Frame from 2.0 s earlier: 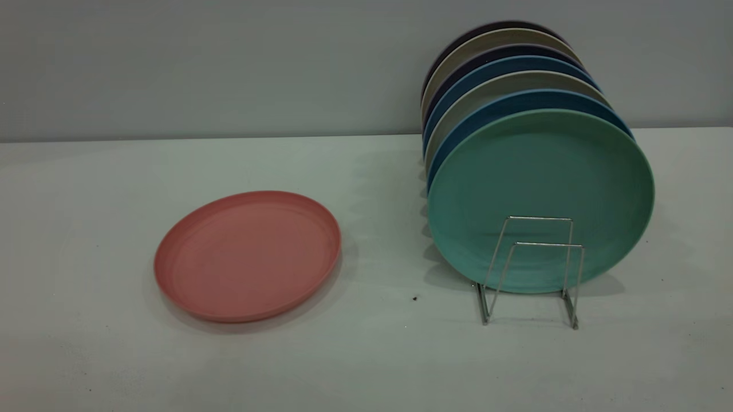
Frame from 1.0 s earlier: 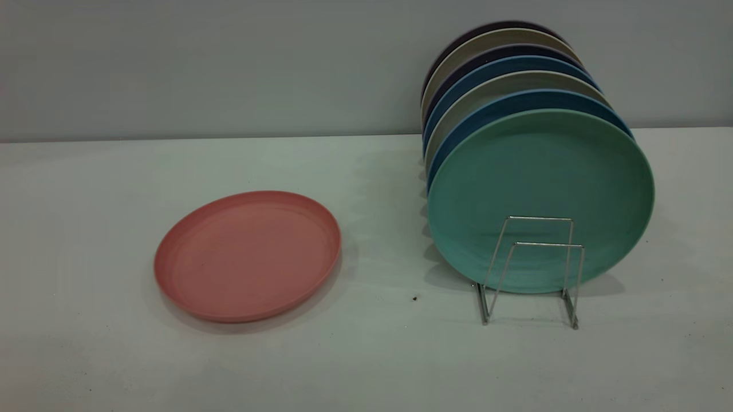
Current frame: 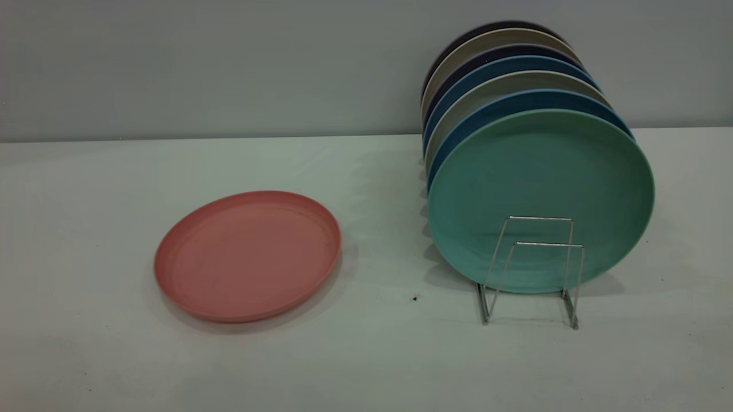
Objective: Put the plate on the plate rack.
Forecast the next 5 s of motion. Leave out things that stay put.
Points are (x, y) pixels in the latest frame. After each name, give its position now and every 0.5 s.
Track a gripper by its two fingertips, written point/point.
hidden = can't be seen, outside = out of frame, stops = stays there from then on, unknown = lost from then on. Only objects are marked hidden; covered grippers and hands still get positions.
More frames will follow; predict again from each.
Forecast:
pink plate: (247, 256) (247, 256) (247, 256) (247, 256) (247, 256) (247, 256) (247, 256) (249, 255) (252, 255) (256, 222) (283, 182)
robot's left gripper: outside outside outside outside/(13, 61) (45, 239)/(66, 219) (112, 252)/(135, 237) (131, 265)/(154, 251) (156, 266)/(179, 253) (169, 280)/(181, 273) (179, 257)/(179, 256) (196, 167)/(197, 167)

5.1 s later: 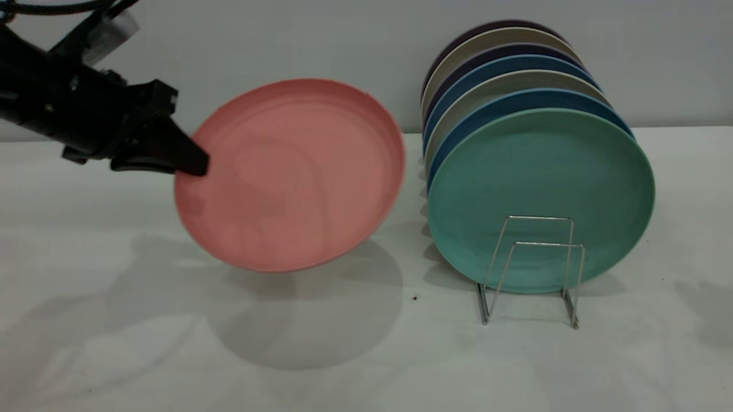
pink plate: (290, 175) (383, 187) (437, 193) (481, 198) (513, 208) (543, 192) (572, 103) (572, 110) (567, 115) (561, 124) (559, 148)
robot's left gripper: (205, 164)/(206, 164) (292, 166)/(293, 165) (339, 177)/(340, 177) (370, 174)/(371, 174) (382, 174)/(384, 173) (353, 146)/(385, 137) (297, 73)/(330, 57) stops
robot's right gripper: outside (631, 129)/(650, 142) (573, 163)/(595, 170) (546, 190)/(565, 199) (548, 194)/(557, 197) (580, 189)/(589, 186) (632, 67)/(637, 55) (601, 64)/(604, 48) (595, 63)/(598, 48) (583, 90)/(585, 76) (579, 115)/(581, 101)

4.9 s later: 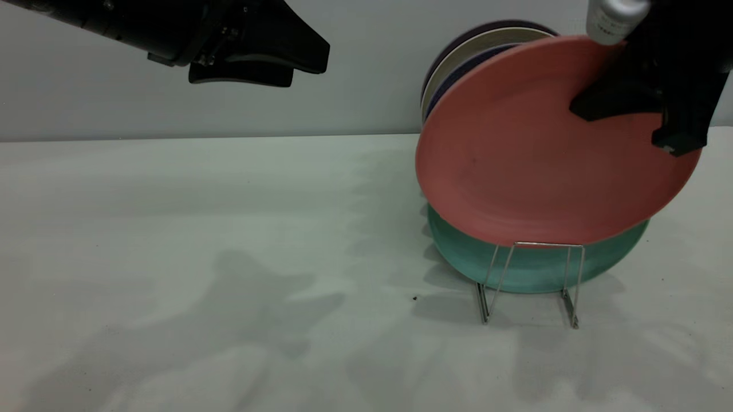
pink plate: (559, 141) (559, 170) (561, 187) (561, 190) (558, 203) (553, 218) (555, 209) (554, 211) (551, 227) stops
robot's left gripper: (296, 72)/(328, 57) (296, 72)/(328, 57) (295, 72)/(327, 58) (295, 72)/(327, 57) (295, 72)/(327, 57) (295, 72)/(327, 57) (295, 72)/(327, 57) (291, 49)/(323, 34) outside outside outside
robot's right gripper: (580, 109)/(582, 95) (577, 138)/(579, 125) (577, 155)/(579, 142) (578, 155)/(579, 142) (577, 158)/(579, 139) (576, 162)/(580, 131) (579, 141)/(587, 100) (586, 93)/(598, 51) outside outside outside

